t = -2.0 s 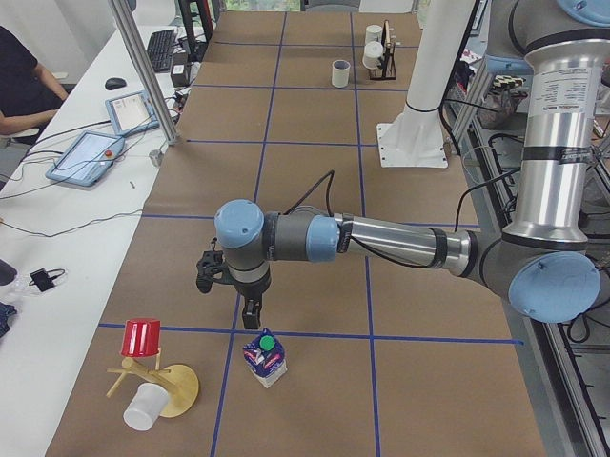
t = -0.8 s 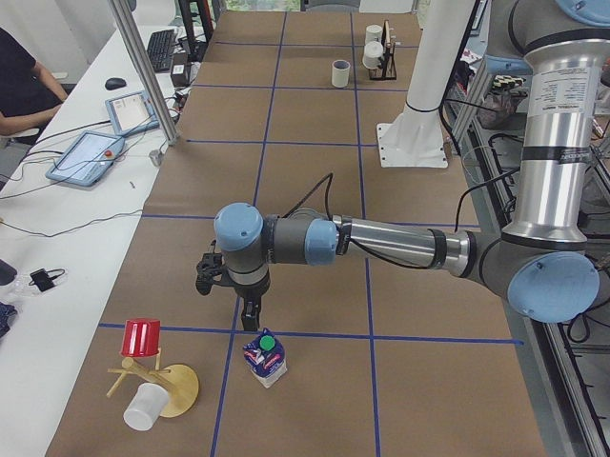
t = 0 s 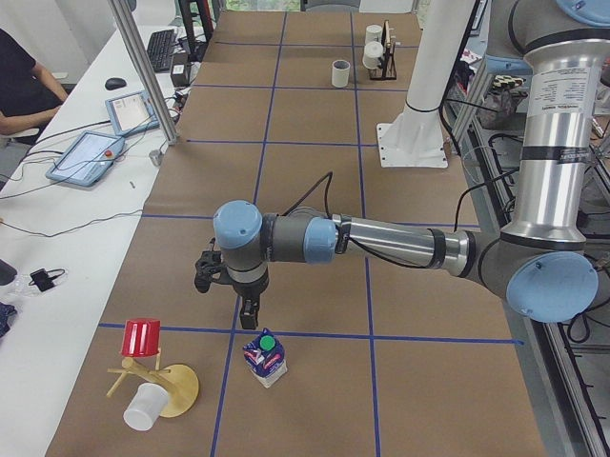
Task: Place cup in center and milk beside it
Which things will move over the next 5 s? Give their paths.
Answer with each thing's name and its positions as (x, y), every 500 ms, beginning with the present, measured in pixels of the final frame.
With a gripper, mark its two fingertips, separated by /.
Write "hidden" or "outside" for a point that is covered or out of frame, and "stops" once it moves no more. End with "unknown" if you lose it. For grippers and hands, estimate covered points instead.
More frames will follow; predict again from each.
robot's left gripper: (253, 325)/(259, 290) (250, 317)/(256, 283) (245, 293)/(253, 261) (243, 290)/(252, 258) (246, 295)/(256, 263) stops
robot's right gripper: (305, 13)/(308, 5) (299, 13)/(300, 5) (287, 21)/(285, 13) (291, 36)/(287, 30) (308, 49)/(305, 44) (324, 61)/(323, 56) (328, 68)/(329, 62) (335, 74)/(336, 67) (339, 77)/(340, 70) (341, 79)/(341, 75) (336, 73)/(336, 72)

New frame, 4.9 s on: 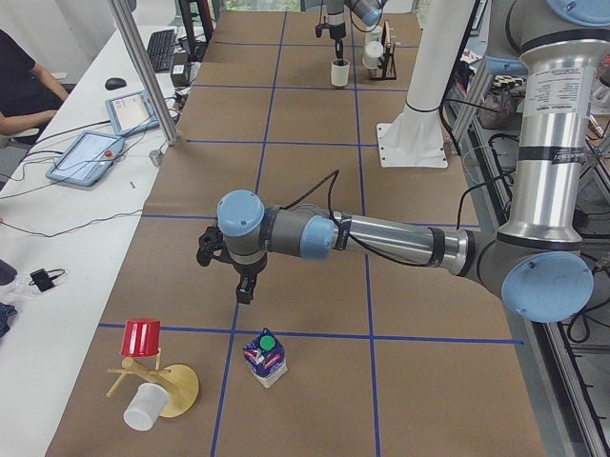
white cup: (339, 73) (316, 69) (294, 73) (278, 98) (273, 112) (273, 121) (274, 129) stops
robot's left gripper: (249, 297)/(258, 265) (250, 300)/(260, 267) (250, 300)/(260, 268) (251, 302)/(260, 270) (251, 306)/(259, 273) (250, 310)/(258, 277) (249, 310)/(257, 277) (251, 308)/(260, 275) (256, 343)/(268, 306) (269, 381)/(263, 340) (263, 367)/(247, 332)
robot's right gripper: (338, 74)/(338, 74) (320, 67)/(320, 66) (293, 70)/(293, 69) (274, 94)/(274, 94) (272, 118)/(272, 117) (272, 123)/(272, 122) (270, 123)/(272, 117) (255, 94)/(262, 85) (259, 71)/(265, 63) stops

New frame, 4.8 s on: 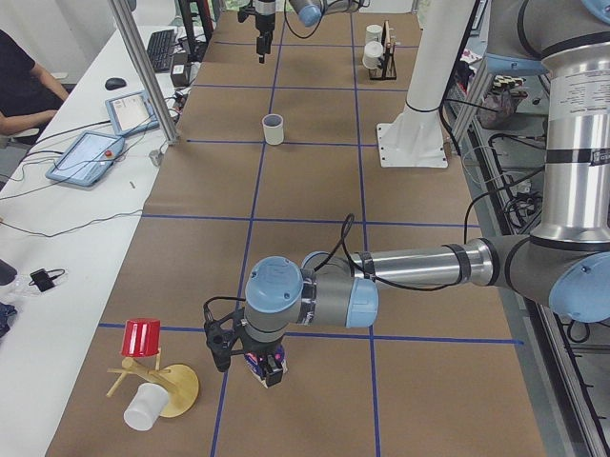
blue and white milk carton with green cap: (266, 359) (266, 359) (266, 359) (266, 359) (265, 357) (264, 356) (253, 334) (242, 289) (235, 233) (228, 178) (248, 158)
robot's left gripper: (264, 377)/(250, 338) (262, 363)/(246, 329) (263, 368)/(248, 335) (266, 366)/(251, 334) (277, 371)/(262, 340) (270, 362)/(263, 345) (258, 337)/(252, 321) (232, 287)/(230, 272) (209, 216)/(210, 204) (224, 169)/(226, 160) (248, 143)/(249, 135)
robot's right gripper: (260, 69)/(266, 60) (260, 69)/(266, 61) (261, 70)/(267, 61) (262, 70)/(267, 62) (262, 71)/(268, 62) (263, 71)/(269, 63) (265, 71)/(271, 63) (267, 68)/(273, 60) (269, 63)/(275, 55) (269, 59)/(274, 51) (270, 59)/(275, 50)

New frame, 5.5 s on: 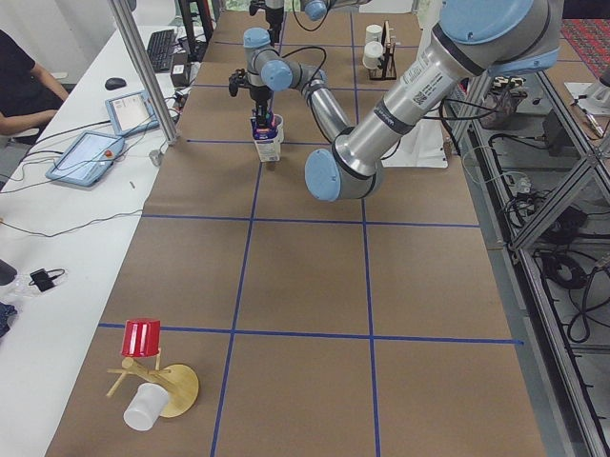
robot's left gripper: (263, 130)/(264, 123) (265, 130)/(267, 123) (266, 130)/(267, 121) (265, 128)/(268, 112) (262, 124)/(264, 107) (244, 166)/(249, 147) (229, 257)/(240, 231) (225, 310)/(235, 279) (234, 329)/(242, 297) (243, 327)/(248, 294) (244, 325)/(248, 291)
robot's right gripper: (270, 59)/(275, 50) (271, 59)/(276, 50) (271, 60)/(276, 50) (271, 59)/(276, 50) (271, 58)/(276, 48) (271, 43)/(274, 32) (279, 24)/(282, 15) (289, 20)/(292, 12) (293, 16)/(297, 9) stops

